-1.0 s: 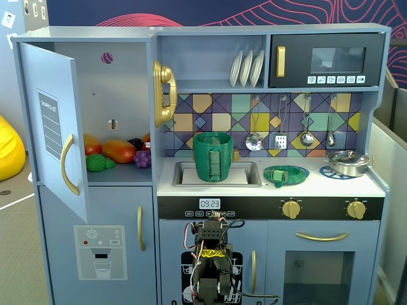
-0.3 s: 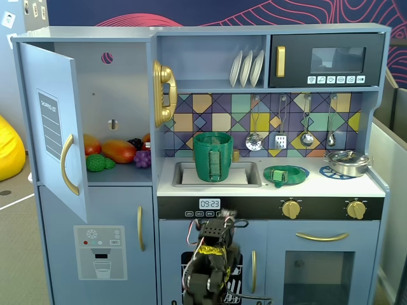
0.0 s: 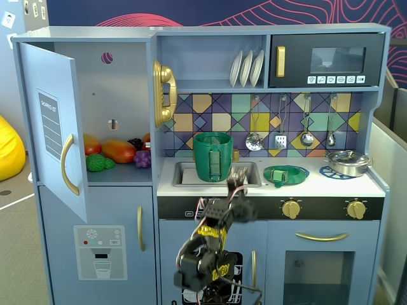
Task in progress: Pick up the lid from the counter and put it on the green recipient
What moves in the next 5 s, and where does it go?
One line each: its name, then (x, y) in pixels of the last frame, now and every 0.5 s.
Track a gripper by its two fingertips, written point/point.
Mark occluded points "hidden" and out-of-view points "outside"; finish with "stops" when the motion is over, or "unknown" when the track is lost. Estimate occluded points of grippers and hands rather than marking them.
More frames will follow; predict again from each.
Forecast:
green round lid: (285, 175) (285, 175) (285, 175) (285, 175) (285, 170) (284, 166) (284, 161) (262, 133) (226, 121) (215, 126) (213, 135)
black robot gripper: (234, 182)/(242, 183) (249, 168)/(263, 171) (263, 172)/(280, 175) (273, 175)/(288, 178) (273, 171)/(287, 173) (274, 166)/(286, 169) (274, 162)/(284, 165) (253, 136)/(263, 138) (221, 125)/(231, 126) (212, 130)/(223, 130) (211, 137)/(221, 137)

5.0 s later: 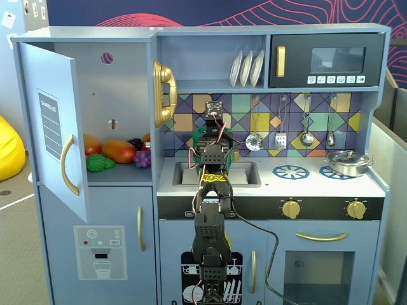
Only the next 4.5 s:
black robot gripper: (211, 137)/(221, 137) (210, 137)/(221, 137) (209, 136)/(223, 136) (208, 136)/(224, 136) (207, 138)/(225, 138) (208, 153)/(223, 154) (213, 189)/(220, 190) (212, 199)/(219, 199) (212, 208)/(217, 208) (211, 217)/(216, 217)

